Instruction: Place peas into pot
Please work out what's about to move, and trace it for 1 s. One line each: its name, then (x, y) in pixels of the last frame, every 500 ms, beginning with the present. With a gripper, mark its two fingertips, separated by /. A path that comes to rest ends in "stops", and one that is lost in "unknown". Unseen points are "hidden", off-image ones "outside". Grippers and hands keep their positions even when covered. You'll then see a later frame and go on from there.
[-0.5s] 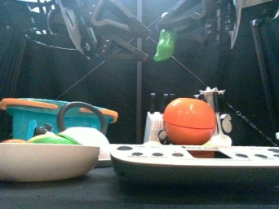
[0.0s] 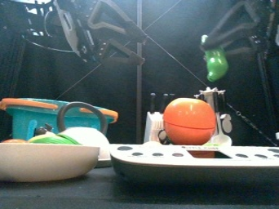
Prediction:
green toy pea pod: (215, 60) (260, 88) hidden
right gripper: (202, 46)/(211, 51) (248, 83)/(254, 93) outside

